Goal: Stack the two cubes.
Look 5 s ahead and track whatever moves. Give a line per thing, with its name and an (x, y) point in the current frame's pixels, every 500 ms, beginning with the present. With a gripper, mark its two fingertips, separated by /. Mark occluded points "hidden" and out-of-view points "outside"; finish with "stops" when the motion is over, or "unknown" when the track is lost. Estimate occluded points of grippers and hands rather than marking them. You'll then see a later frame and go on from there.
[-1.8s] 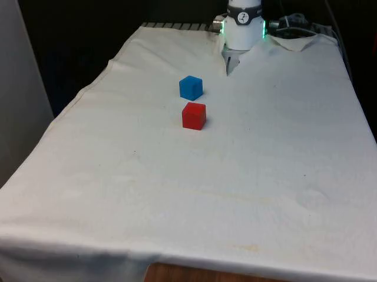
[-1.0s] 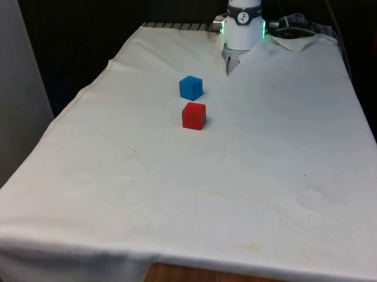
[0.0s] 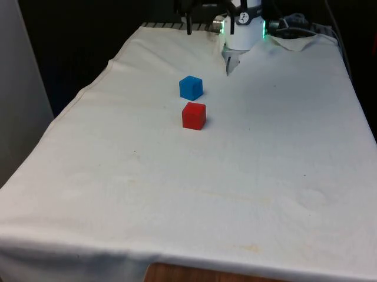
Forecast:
red cube: (194, 116) (194, 116) (194, 116) (194, 116) (194, 116) (193, 116) (190, 116) (188, 115) (188, 100) (188, 90) (188, 82)
black two-finger gripper: (189, 34)/(232, 34) (185, 52)/(227, 53) (183, 70)/(222, 72) (181, 86)/(219, 89) (176, 97)/(213, 101) (173, 106)/(207, 111) (177, 113)/(201, 116) (177, 112)/(199, 116) (177, 97)/(200, 101) (176, 87)/(199, 91) (175, 80)/(198, 83)

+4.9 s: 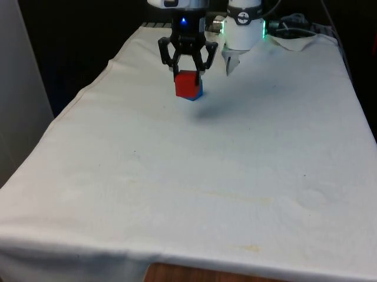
red cube: (187, 84) (189, 76) (190, 68) (192, 60) (194, 52) (195, 48) (194, 50) (193, 55) (191, 60) (190, 63) (189, 65)
black two-finger gripper: (175, 81)/(197, 85) (177, 73)/(199, 76) (179, 66)/(201, 68) (181, 58)/(202, 60) (183, 50)/(205, 51) (183, 47)/(205, 47) (183, 49)/(204, 49) (183, 53)/(203, 54) (180, 59)/(201, 60) (179, 62)/(200, 63) (178, 64)/(199, 66)

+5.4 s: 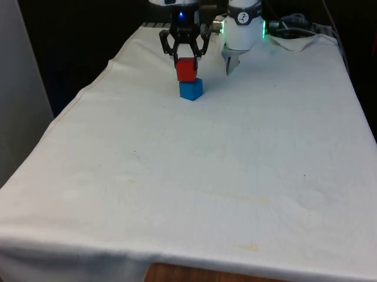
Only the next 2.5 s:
black two-finger gripper: (176, 68)/(196, 70) (173, 70)/(193, 73) (173, 70)/(193, 73) (169, 68)/(197, 71) (167, 64)/(199, 67) (168, 55)/(201, 57)

